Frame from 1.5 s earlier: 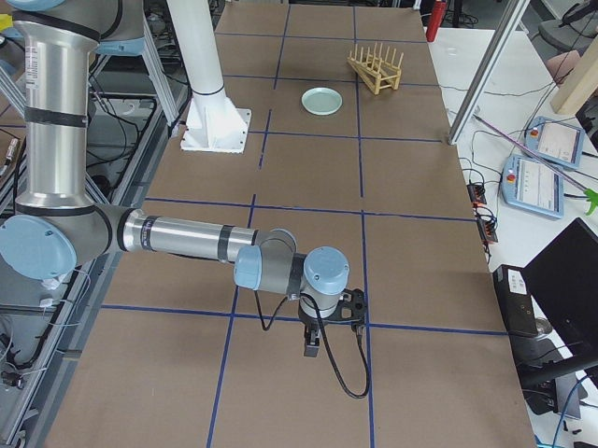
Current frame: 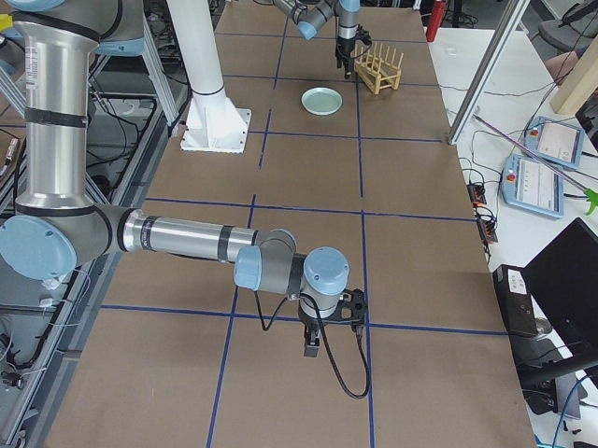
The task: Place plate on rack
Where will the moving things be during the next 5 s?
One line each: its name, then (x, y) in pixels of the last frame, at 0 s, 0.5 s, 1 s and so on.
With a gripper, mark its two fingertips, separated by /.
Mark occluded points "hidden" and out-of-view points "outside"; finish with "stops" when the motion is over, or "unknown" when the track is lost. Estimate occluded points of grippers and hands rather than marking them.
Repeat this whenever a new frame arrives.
pale green plate: (321, 101) (321, 101) (321, 100) (321, 100) (320, 99) (322, 99) (343, 77) (375, 44) (387, 35) (396, 29) (397, 30)
robot's left gripper: (334, 86)/(341, 98) (329, 101)/(335, 114) (325, 106)/(331, 118) (324, 108)/(329, 118) (326, 113)/(327, 116) (328, 112)/(328, 112) (350, 81)/(351, 81) (380, 41)/(380, 41) (393, 23)/(393, 23) (394, 18)/(394, 18) (396, 18)/(396, 18)

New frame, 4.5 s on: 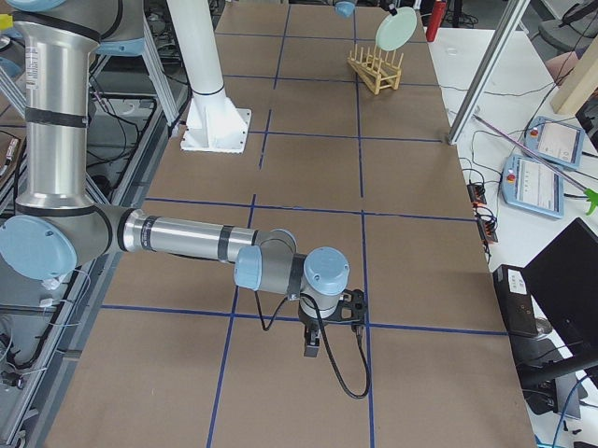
pale green plate: (396, 29) (397, 30) (397, 31) (398, 32) (395, 37) (393, 42) (390, 47) (388, 51) stops
robot's left gripper: (394, 18)/(394, 18) (396, 18)/(396, 18) (396, 21)/(396, 21) (396, 24)/(396, 24) (394, 30)/(394, 29) (390, 37)/(390, 37) (388, 41)/(388, 41) (386, 44)/(386, 44) (386, 45)/(386, 45) (386, 47)/(387, 44) (385, 44)/(387, 35)

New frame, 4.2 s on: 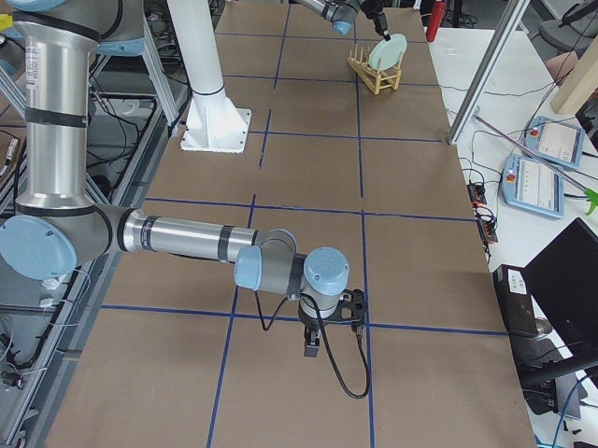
robot's left gripper: (386, 46)/(386, 45) (385, 47)/(387, 41) (386, 38)/(388, 28) (381, 25)/(381, 19) (370, 7)/(370, 10) outside/(345, 3) outside stops

